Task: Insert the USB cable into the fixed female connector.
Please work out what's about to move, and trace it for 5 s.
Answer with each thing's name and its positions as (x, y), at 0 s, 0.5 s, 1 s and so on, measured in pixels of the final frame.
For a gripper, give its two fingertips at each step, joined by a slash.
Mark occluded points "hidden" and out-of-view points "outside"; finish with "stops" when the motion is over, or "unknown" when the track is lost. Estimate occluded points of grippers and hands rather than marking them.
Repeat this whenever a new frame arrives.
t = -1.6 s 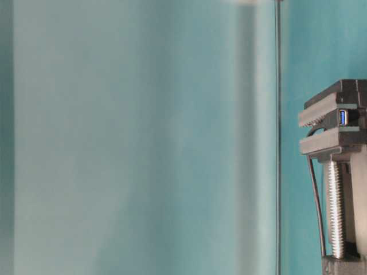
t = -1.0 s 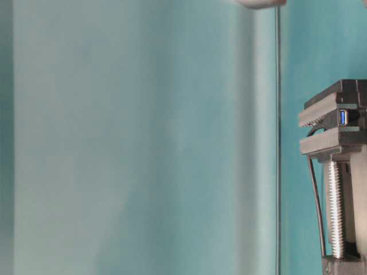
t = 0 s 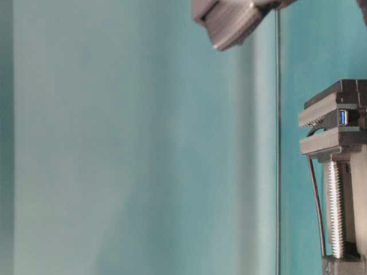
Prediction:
right gripper: outside outside outside (365, 124)/(364, 109) (363, 124)/(362, 109) (361, 124)/(360, 109) (358, 123)/(357, 108) (357, 123)/(356, 108) (355, 123)/(354, 108) stops

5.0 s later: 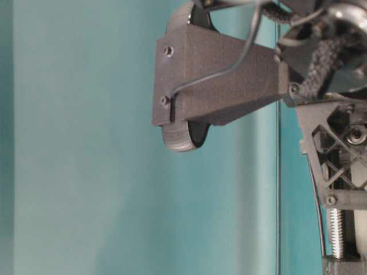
right gripper: (352, 123)/(352, 108) (351, 123)/(350, 108) (350, 123)/(350, 108) (350, 123)/(350, 108) (350, 123)/(350, 108) (349, 123)/(349, 108) (349, 130)/(348, 102) (352, 133)/(350, 99) (358, 136)/(355, 96) (360, 137)/(356, 90) (348, 134)/(337, 77)

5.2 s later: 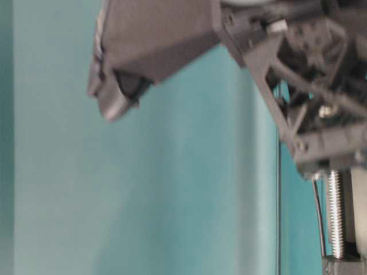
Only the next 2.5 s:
right gripper: (341, 132)/(327, 72) (319, 62)/(318, 21) outside outside outside outside

